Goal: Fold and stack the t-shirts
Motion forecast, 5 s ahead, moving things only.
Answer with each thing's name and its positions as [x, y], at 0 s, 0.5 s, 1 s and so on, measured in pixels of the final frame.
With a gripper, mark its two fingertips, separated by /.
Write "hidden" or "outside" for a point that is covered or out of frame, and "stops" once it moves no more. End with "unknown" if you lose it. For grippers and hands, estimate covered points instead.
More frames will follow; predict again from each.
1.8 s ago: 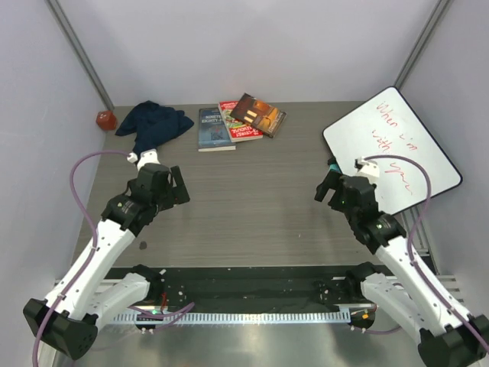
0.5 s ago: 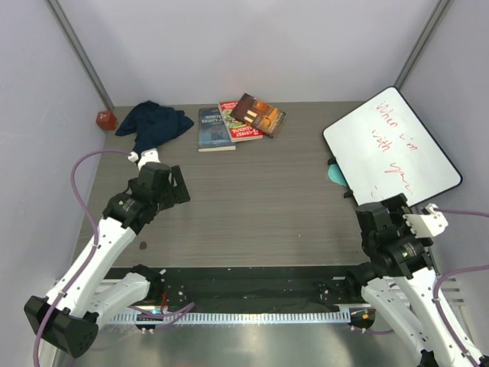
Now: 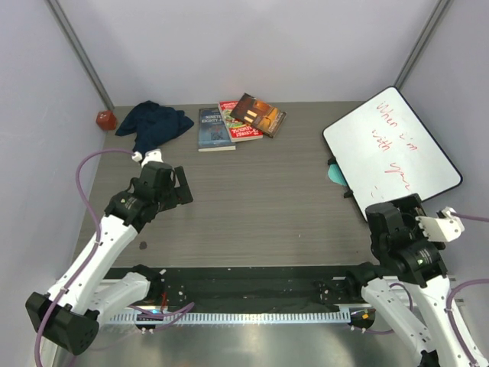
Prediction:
red paperback book: [241, 121] [241, 121] [241, 121] [241, 121] [241, 121] [241, 121] [241, 121] [247, 120] [253, 119] stops
blue Nineteen Eighty-Four book: [216, 128] [216, 128] [216, 128] [216, 128] [216, 128] [216, 128] [217, 129] [225, 130] [236, 130] stops
brown and orange book: [258, 115] [258, 115] [258, 115] [258, 115] [258, 115] [258, 115] [259, 115] [265, 115] [272, 114] stops
robot's left gripper: [160, 201]/[188, 193] [160, 201]/[188, 193] [176, 183]/[202, 175] [187, 138]/[208, 128] [196, 146]/[216, 136] [196, 143]/[215, 133] [201, 136]/[218, 126] [213, 138]/[230, 128] [221, 144]/[238, 134] [220, 146]/[237, 137] [216, 150]/[234, 142]
robot's right gripper: [398, 201]/[414, 230] [330, 186]/[354, 200] [301, 191]/[325, 196] [298, 191]/[321, 196] [298, 195]/[321, 200] [298, 192]/[322, 197] [287, 159]/[311, 165] [278, 147]/[301, 151] [258, 139]/[278, 143] [251, 137]/[269, 144] [248, 132]/[262, 144]

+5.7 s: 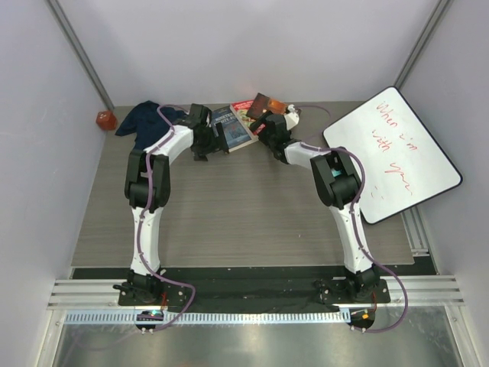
red paperback book: [254, 119] [250, 126] [245, 134] [224, 157] [191, 195] [161, 187] [147, 186] [138, 185] stops
robot's left gripper: [208, 159]/[228, 152] [208, 159]/[228, 152] [205, 164]/[225, 156] [184, 141]/[206, 131] [178, 147]/[201, 136] [169, 151]/[193, 140] [159, 156]/[184, 145] [157, 158]/[182, 148] [161, 162]/[185, 151] [185, 170]/[206, 160] [200, 158]/[219, 146]
robot's right gripper: [254, 125]/[267, 137] [262, 127]/[268, 133] [266, 134]/[267, 136] [243, 154]/[246, 155] [215, 190]/[217, 190] [184, 189]/[187, 189] [162, 181]/[164, 181] [152, 183]/[163, 184] [192, 188]/[207, 189] [244, 174]/[261, 178] [263, 146]/[278, 153]

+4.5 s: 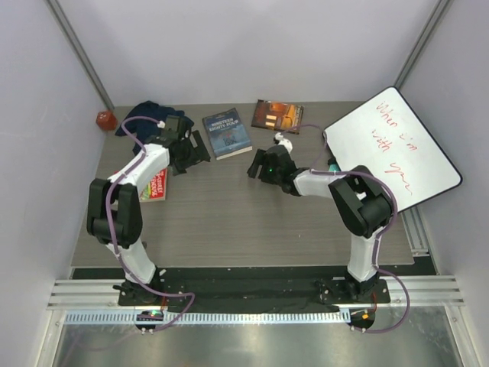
blue Nineteen Eighty-Four book: [227, 134] [227, 134] [227, 134] [227, 133] [228, 133] [230, 134] [229, 136] [228, 135] [233, 133] [231, 136] [233, 146]
robot's left gripper: [187, 170]/[208, 160] [202, 158]/[220, 146] [207, 154]/[225, 143] [215, 148]/[232, 138] [216, 148]/[223, 144] [217, 146]/[217, 146] [213, 150]/[226, 143] [214, 150]/[220, 146] [218, 148]/[225, 142] [236, 153]/[238, 149] [237, 163]/[239, 160]
robot's right gripper: [250, 171]/[267, 175] [261, 144]/[276, 150] [246, 132]/[260, 138] [234, 133]/[246, 138] [240, 136]/[246, 138] [247, 142]/[247, 142] [242, 143]/[246, 146] [241, 142]/[245, 144] [245, 140]/[249, 143] [243, 142]/[246, 145] [245, 150]/[249, 155]

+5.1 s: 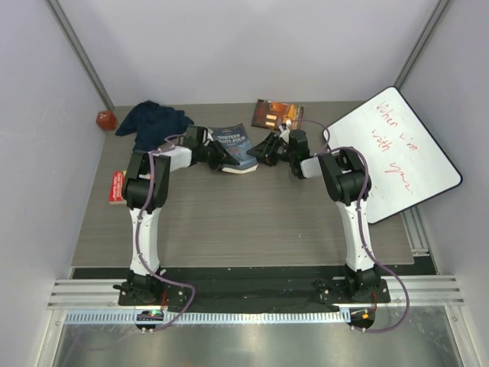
blue Nineteen Eighty-Four book: [233, 148] [184, 139] [157, 161] [140, 177] [137, 169] [135, 162] [141, 167] [137, 169] [141, 169] [138, 171] [137, 171]
robot's left gripper: [236, 166]/[238, 163] [194, 154]/[197, 151] [163, 182]/[166, 179] [151, 187]/[154, 184] [143, 179]/[145, 176] [147, 173]/[148, 170] [152, 177]/[153, 174] [142, 185]/[144, 181] [144, 186]/[149, 175] [130, 178]/[137, 160] [189, 164]/[202, 152]
robot's right gripper: [246, 154]/[250, 158] [245, 167]/[249, 172] [247, 173]/[251, 178] [249, 179]/[254, 184] [250, 182]/[255, 187] [250, 181]/[255, 186] [250, 181]/[255, 186] [250, 182]/[255, 187] [250, 181]/[255, 186] [251, 180]/[256, 185] [257, 175]/[265, 181]

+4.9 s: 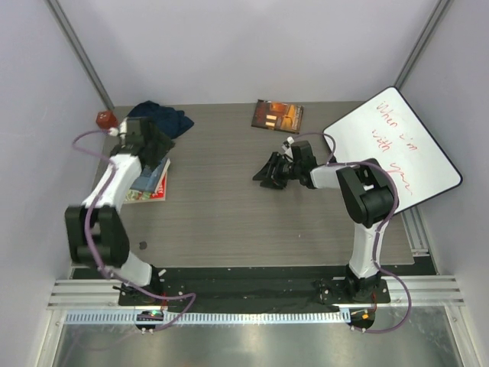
brown and orange book: [277, 116] [277, 116] [277, 116] [277, 116] [277, 113] [277, 105] [277, 104] [279, 111] [257, 128] [232, 146] [207, 153]
robot's left gripper: [161, 161]/[173, 146] [208, 163]/[224, 154] [211, 167]/[227, 158] [210, 171]/[226, 162] [203, 166]/[220, 158] [202, 167]/[219, 159] [202, 167]/[219, 159] [202, 169]/[218, 161] [200, 173]/[216, 165] [179, 161]/[197, 150] [160, 173]/[177, 159]
robot's right gripper: [254, 178]/[261, 184] [257, 144]/[269, 148] [268, 145]/[281, 150] [274, 135]/[281, 146] [277, 116]/[280, 128] [276, 107]/[278, 119] [277, 106]/[278, 118] [286, 110]/[287, 112] [279, 117]/[280, 119] [236, 146]/[237, 147] [210, 146]/[211, 148]

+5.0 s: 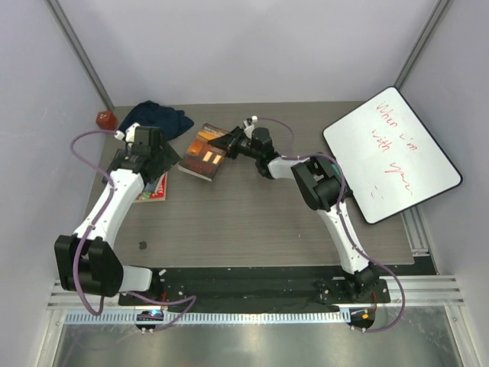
brown and orange book: [206, 152] [189, 160] [173, 169] [160, 175] [157, 175] [160, 175] [162, 175] [163, 175] [165, 176] stops
robot's left gripper: [159, 173]/[175, 159] [140, 177]/[156, 161] [132, 180]/[148, 163] [131, 184]/[148, 168] [131, 184]/[148, 168] [136, 185]/[153, 169] [149, 181]/[160, 172] [154, 183]/[161, 177] [158, 184]/[158, 184] [158, 184]/[158, 184] [141, 188]/[141, 188]
robot's right gripper: [207, 144]/[208, 146] [166, 146]/[167, 148] [167, 165]/[168, 167] [160, 167]/[162, 169] [156, 166]/[159, 170] [159, 166]/[164, 169] [166, 164]/[170, 168] [165, 163]/[169, 168] [167, 164]/[171, 169] [187, 165]/[190, 171] [199, 165]/[203, 170]

